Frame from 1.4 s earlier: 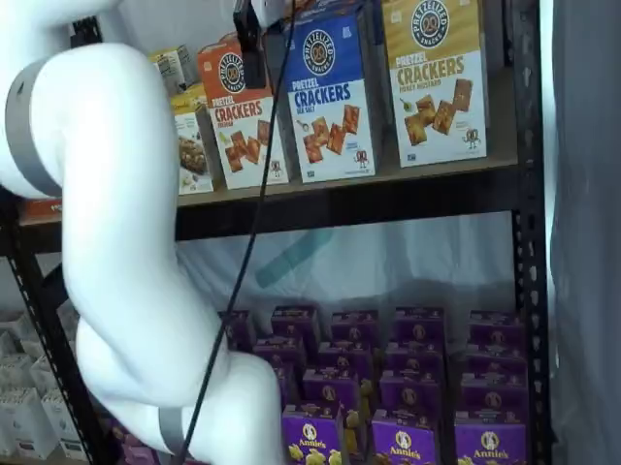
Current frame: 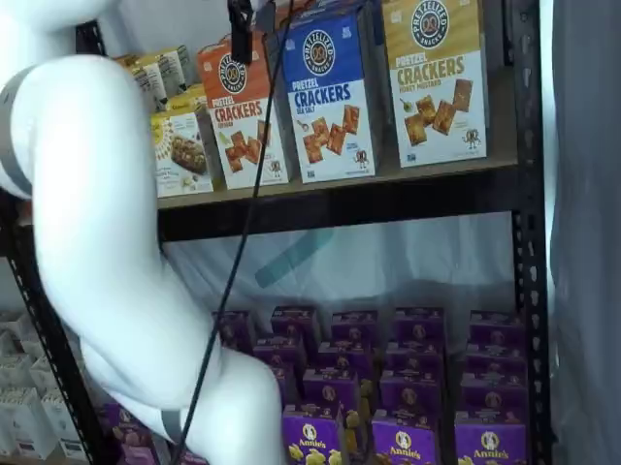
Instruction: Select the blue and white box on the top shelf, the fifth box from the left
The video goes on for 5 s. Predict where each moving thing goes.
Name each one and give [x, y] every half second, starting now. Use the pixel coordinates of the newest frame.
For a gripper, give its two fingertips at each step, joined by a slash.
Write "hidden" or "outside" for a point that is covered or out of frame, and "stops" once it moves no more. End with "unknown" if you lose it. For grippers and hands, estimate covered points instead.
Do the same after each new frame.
black two-finger gripper: [242, 63]/[265, 51] [253, 48]/[275, 39] [271, 43]/[289, 34] [281, 46]/[298, 37] [292, 50]/[308, 40] [301, 54]/[315, 45] [305, 60]/[318, 49] [304, 62]/[318, 51] [304, 62]/[316, 53] [304, 62]/[313, 55] [299, 64]/[308, 57]

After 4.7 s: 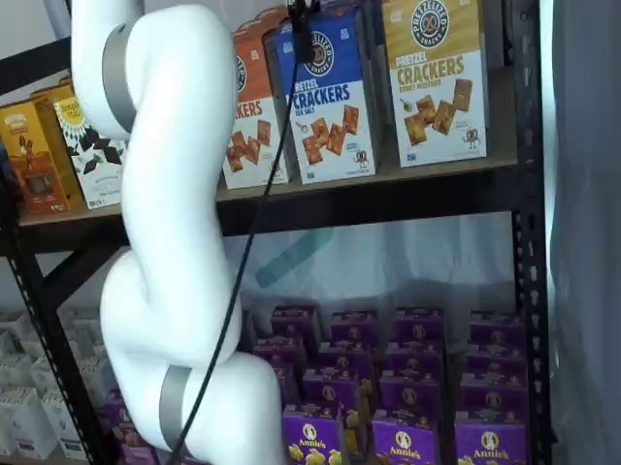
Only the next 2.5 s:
blue and white pretzel crackers box: [329, 98] [321, 103] [313, 108] [303, 119] [292, 137] [281, 156]
black two-finger gripper: [304, 62]/[312, 55] [295, 65]/[305, 58] [287, 69]/[297, 61] [277, 78]/[288, 69] [264, 94]/[277, 86] [252, 111]/[266, 102]

